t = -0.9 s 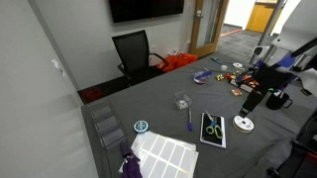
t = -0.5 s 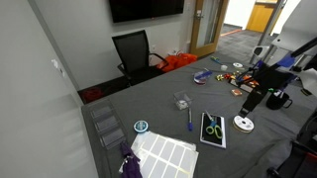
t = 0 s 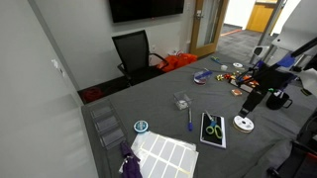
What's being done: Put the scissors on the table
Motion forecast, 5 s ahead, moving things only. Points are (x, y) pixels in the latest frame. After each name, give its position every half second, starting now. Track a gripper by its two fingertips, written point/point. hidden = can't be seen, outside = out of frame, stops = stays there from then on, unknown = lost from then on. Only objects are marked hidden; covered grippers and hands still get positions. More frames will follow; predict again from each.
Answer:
gripper: (248, 104)/(241, 114) (247, 103)/(239, 113) (236, 102)/(221, 106) (233, 105)/(215, 106) (223, 110)/(206, 112) (222, 111)/(205, 113) (221, 109)/(206, 111) (223, 115)/(208, 117) (220, 118)/(206, 121) (216, 120)/(208, 122) (212, 120)/(209, 121)

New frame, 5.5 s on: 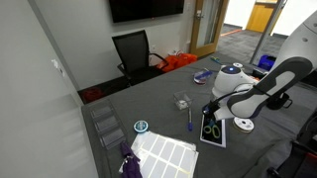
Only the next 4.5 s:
scissors with green and blue handles: (212, 126) (207, 124) (199, 115) (188, 96) (185, 82) (183, 88) hidden hidden hidden hidden
gripper: (212, 120)/(209, 121) (209, 120)/(206, 121) (202, 111)/(198, 111) (191, 91)/(187, 90) (190, 78)/(187, 77) (189, 80)/(185, 80) (189, 90)/(185, 90) (192, 91)/(181, 90) (190, 93)/(176, 91) (195, 98)/(181, 98)

